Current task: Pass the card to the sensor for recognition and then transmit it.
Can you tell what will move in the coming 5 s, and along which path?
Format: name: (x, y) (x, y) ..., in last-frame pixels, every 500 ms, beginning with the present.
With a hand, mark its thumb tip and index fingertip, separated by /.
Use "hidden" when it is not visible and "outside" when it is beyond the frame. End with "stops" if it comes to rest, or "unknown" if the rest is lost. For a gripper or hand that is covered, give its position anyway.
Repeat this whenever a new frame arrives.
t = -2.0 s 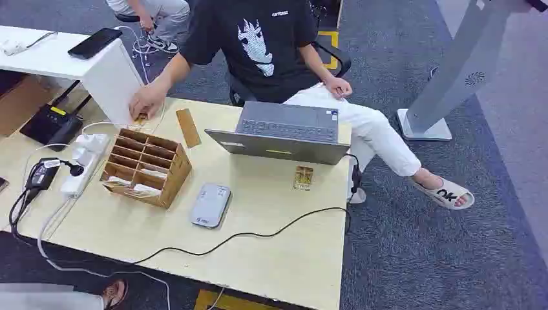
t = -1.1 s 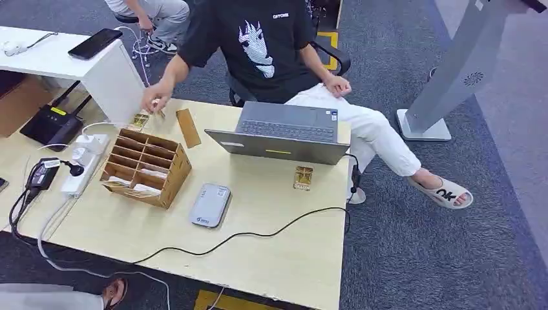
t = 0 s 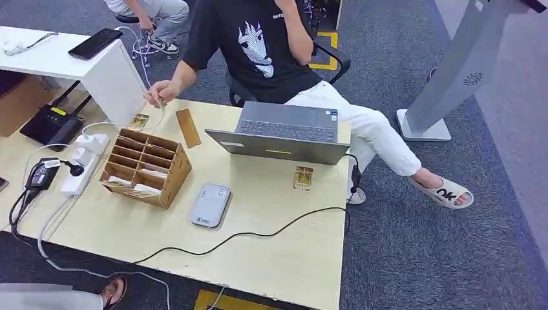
gold patterned card: (158, 103) (134, 91) (61, 104) (95, 122) (88, 120) (116, 126) (144, 136) (182, 173) (200, 194) (201, 197) (204, 196)
grey robot hand: outside outside (30, 152)/(2, 128) (78, 138)/(47, 86) (89, 124)/(88, 114) (114, 129)/(115, 121) (145, 140)/(146, 131) (181, 174)/(185, 167) (198, 196)/(202, 187) (200, 200)/(203, 190) (202, 200)/(205, 189)
human hand on the left: (162, 102)/(155, 103) (135, 86)/(129, 82) (74, 88)/(67, 88) (111, 113)/(103, 112) (112, 116)/(106, 113) (274, 95)/(281, 92) (295, 100)/(301, 111) stops
human hand on the right: (283, 1)/(277, 0) (313, 19)/(317, 31) (311, 43)/(318, 56) (308, 48)/(314, 60) (307, 52)/(313, 64) (318, 81)/(313, 88) (319, 83)/(314, 91) stops

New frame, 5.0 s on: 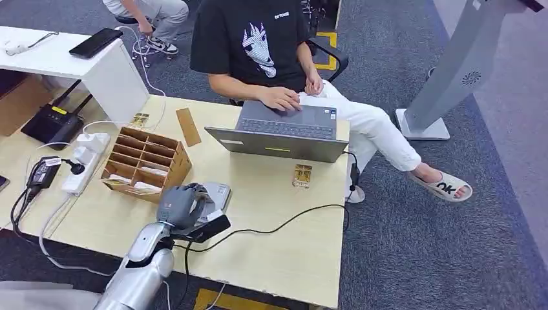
gold patterned card: (204, 196) (170, 119) (147, 94) (156, 94) (206, 120) (216, 125) stops
grey robot hand: (202, 200)/(205, 189) (168, 122)/(170, 112) (142, 99)/(143, 86) (146, 103)/(145, 80) (156, 116)/(143, 62) (159, 119)/(143, 59) (158, 141)/(147, 85) (156, 197)/(158, 149) (152, 202)/(156, 152) (122, 206)/(128, 156) (122, 210)/(129, 160)
human hand on the left: (295, 100)/(300, 109) (298, 101)/(302, 111) (155, 83)/(156, 96) (163, 81)/(159, 95) (267, 90)/(268, 101) (301, 94)/(301, 105) (302, 97)/(304, 109) (298, 96)/(299, 110) stops

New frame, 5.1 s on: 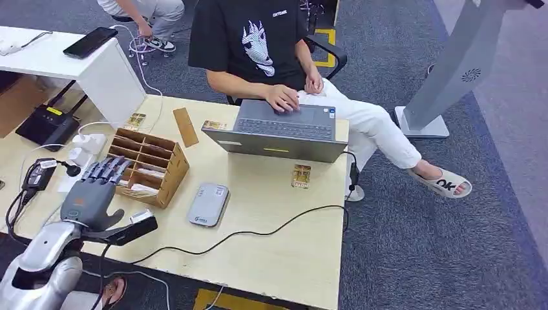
tan card: (125, 190) (125, 190) (129, 193) (132, 194) (126, 184) (98, 132) (65, 79) (43, 47) (94, 59) (185, 96) (212, 126)
grey robot hand: (122, 211)/(129, 161) (127, 215)/(130, 165) (129, 205)/(132, 177) (131, 197)/(133, 186) (125, 187)/(126, 174) (90, 138)/(88, 121) (55, 87)/(48, 67) (35, 56)/(24, 33) (43, 69)/(26, 26) (54, 96)/(21, 23) (67, 142)/(12, 83)
human hand on the left: (295, 97)/(298, 109) (295, 97)/(298, 108) (218, 116)/(209, 125) (154, 133)/(138, 139) (140, 135)/(132, 136) (115, 116)/(113, 124) (84, 82)/(83, 94) (63, 49)/(60, 61) (104, 60)/(102, 71) (200, 81)/(199, 91) (271, 95)/(274, 106)

